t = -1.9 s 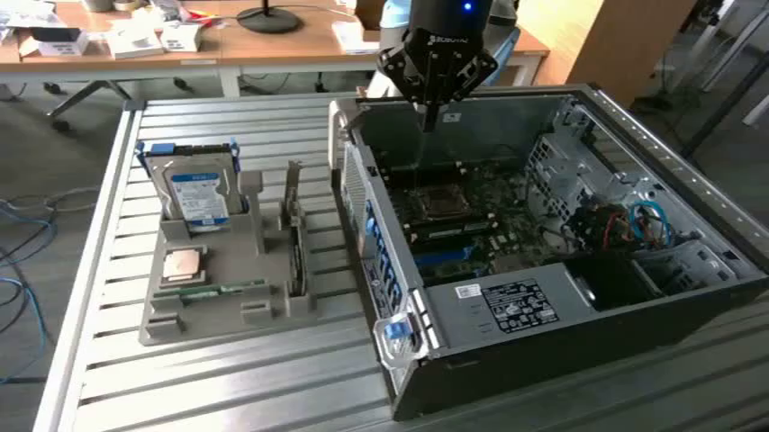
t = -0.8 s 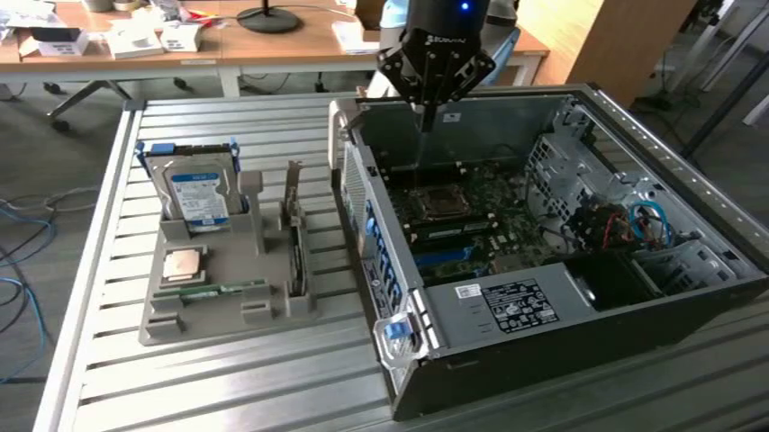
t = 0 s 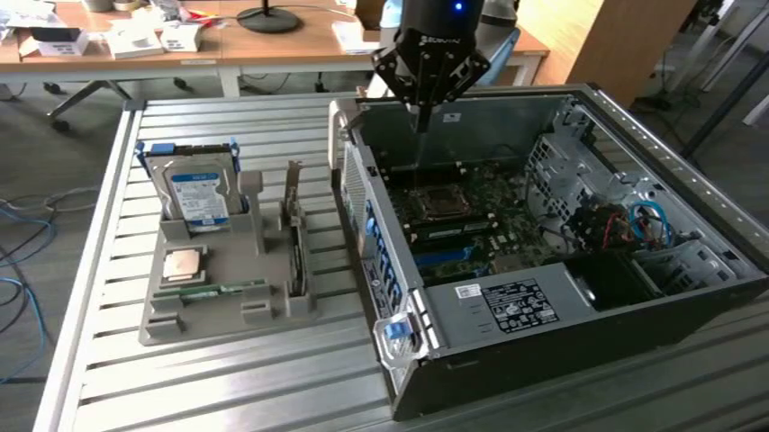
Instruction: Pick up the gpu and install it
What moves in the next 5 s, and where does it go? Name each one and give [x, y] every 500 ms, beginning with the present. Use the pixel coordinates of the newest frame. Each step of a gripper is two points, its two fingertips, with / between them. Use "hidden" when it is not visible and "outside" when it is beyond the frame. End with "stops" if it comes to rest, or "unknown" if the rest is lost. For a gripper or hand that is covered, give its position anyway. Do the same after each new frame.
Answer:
gripper: [420, 127]/[419, 127] [416, 127]/[415, 127] [413, 128]/[412, 128] [410, 128]/[409, 128] [407, 129]/[406, 129] [403, 129]/[403, 129] [400, 130]/[400, 130] [397, 131]/[396, 131] [393, 131]/[393, 131] [390, 132]/[389, 132] [386, 133]/[386, 133]

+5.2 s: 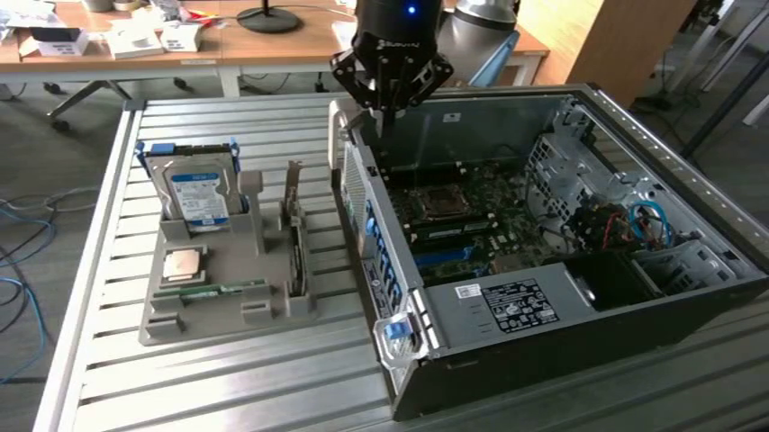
gripper: [385, 133]/[385, 133] [382, 134]/[381, 134] [378, 134]/[378, 134] [375, 135]/[374, 135] [371, 136]/[371, 136] [368, 137]/[368, 137] [365, 137]/[365, 137] [362, 138]/[361, 138] [359, 139]/[358, 139] [356, 139]/[356, 139] [353, 140]/[352, 140]

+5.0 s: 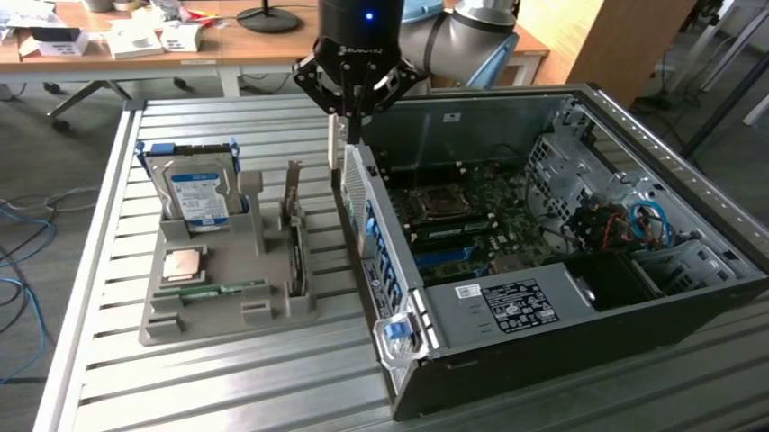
gripper: [353, 140]/[352, 140] [350, 141]/[349, 141] [346, 142]/[346, 142] [343, 142]/[342, 142] [338, 143]/[337, 143] [332, 144]/[331, 144] [326, 145]/[326, 145] stops

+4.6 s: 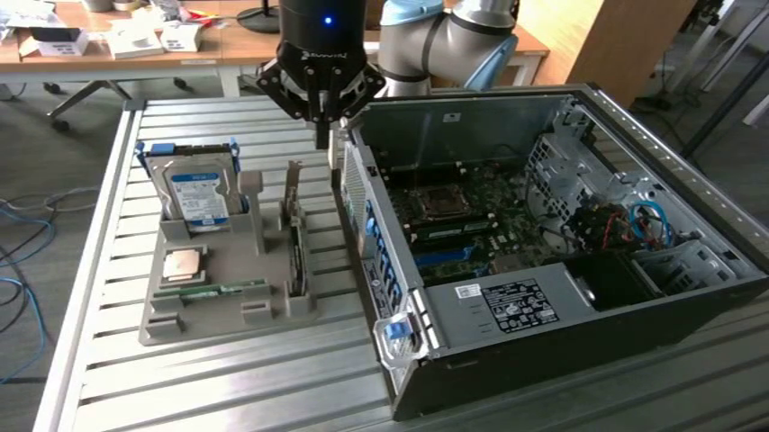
gripper: [323, 146]/[322, 146] [321, 146]/[321, 146] [320, 146]/[319, 146] [317, 147]/[316, 147] [314, 147]/[314, 147] [311, 148]/[310, 148] [308, 148]/[308, 148] [306, 149]/[305, 149] [303, 149]/[302, 149] [300, 149]/[299, 149] [296, 150]/[296, 150]

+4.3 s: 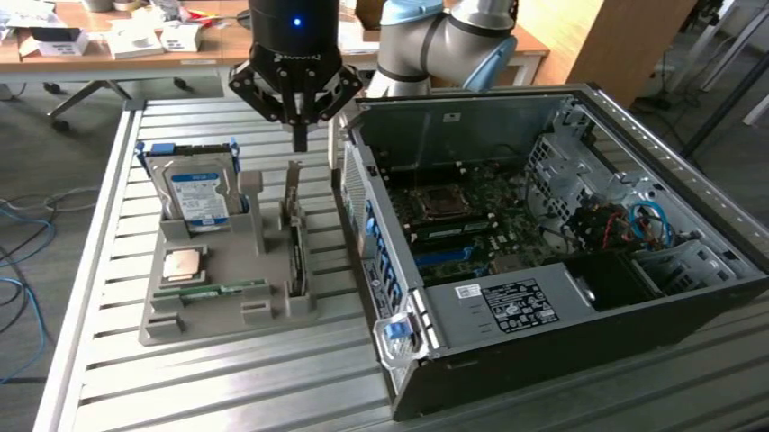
gripper: [301, 149]/[301, 149] [298, 150]/[298, 150] [294, 150]/[294, 150] [291, 151]/[290, 151] [287, 151]/[286, 152] [284, 152]/[283, 152] [280, 153]/[280, 153] [277, 153]/[276, 153] stops

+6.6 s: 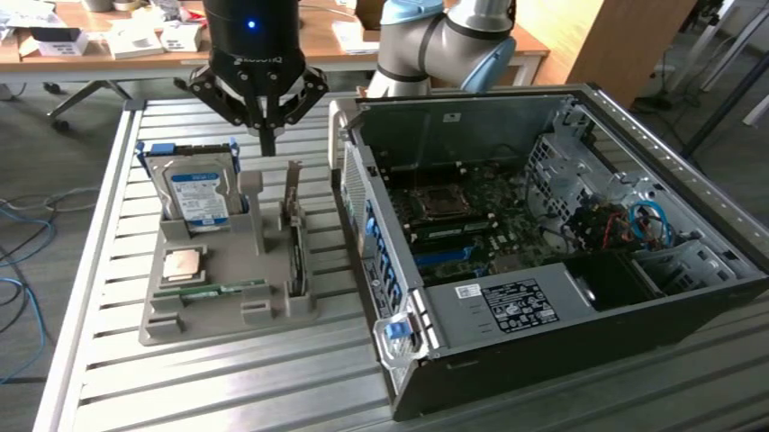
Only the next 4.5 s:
gripper: [270, 154]/[270, 154] [278, 153]/[278, 153] [278, 153]/[278, 153] [278, 153]/[278, 153] [279, 153]/[277, 153] [288, 153]/[268, 153] [293, 152]/[263, 154] [294, 158]/[264, 160] [295, 163]/[265, 165] [295, 165]/[265, 166]

